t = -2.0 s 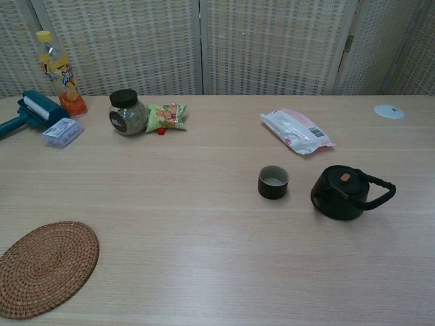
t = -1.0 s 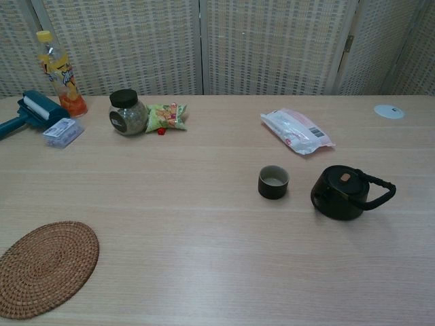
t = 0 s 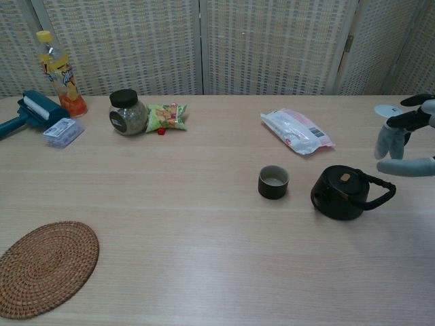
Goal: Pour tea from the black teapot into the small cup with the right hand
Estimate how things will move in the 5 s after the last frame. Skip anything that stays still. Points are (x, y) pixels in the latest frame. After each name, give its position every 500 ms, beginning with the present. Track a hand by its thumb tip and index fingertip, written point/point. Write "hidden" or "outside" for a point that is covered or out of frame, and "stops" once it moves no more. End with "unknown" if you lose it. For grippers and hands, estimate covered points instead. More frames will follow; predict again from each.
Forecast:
black teapot: (345, 192) (345, 192) (345, 192) (345, 192) (345, 192) (345, 192) (350, 196) (352, 196) (364, 202) (377, 198) (380, 189)
right robot hand: (379, 166)/(379, 158) (354, 192)/(360, 181) (351, 203)/(359, 192) (352, 212)/(363, 201) (353, 219)/(368, 204) (353, 230)/(375, 216) (354, 231)/(383, 215) (349, 225)/(383, 212) (343, 202)/(377, 191) (343, 194)/(381, 179) (344, 179)/(384, 164)

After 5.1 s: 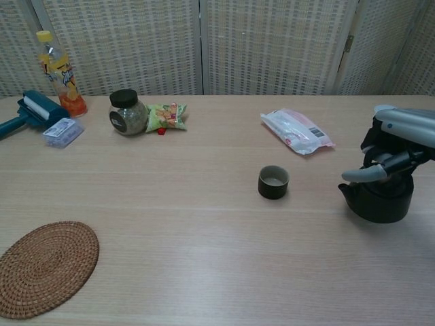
black teapot: (380, 187) (387, 168) (381, 157) (373, 152) (359, 147) (337, 142) (318, 139) (307, 138) (304, 139) stops
right robot hand: (344, 176)/(385, 161) (347, 126)/(381, 121) (351, 119)/(385, 119) (350, 121)/(382, 120) (336, 122)/(367, 119) (312, 124)/(340, 120) (291, 130)/(316, 123) (279, 136)/(301, 128) (275, 142)/(296, 133) stops

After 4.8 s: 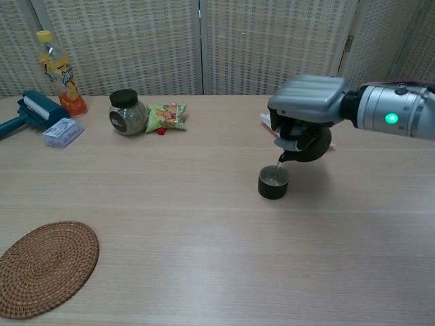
black teapot: (304, 137) (303, 136) (301, 138) (304, 140) (310, 147) (335, 155) (347, 163) (352, 173) (349, 177) (345, 175) (343, 173)
right robot hand: (276, 141)/(296, 133) (274, 143)/(293, 135) (272, 146)/(291, 138) (273, 143)/(294, 134) (281, 138)/(304, 131) (312, 130)/(339, 125) (325, 148)/(351, 137) (331, 160)/(358, 150) (331, 166)/(356, 157) stops

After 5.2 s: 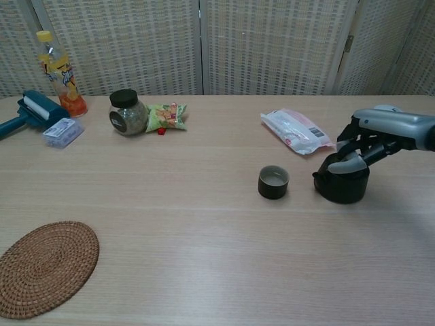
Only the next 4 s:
black teapot: (343, 173) (339, 172) (337, 171) (338, 172) (335, 173) (333, 174) (332, 174) (335, 179) (335, 179)
right robot hand: (330, 168)/(354, 160) (328, 172)/(351, 162) (329, 173)/(347, 164) (330, 173)/(350, 164) (330, 177)/(347, 167) (332, 176)/(334, 160) (341, 173)/(324, 134) (355, 153)/(334, 99) (434, 132)/(416, 77)

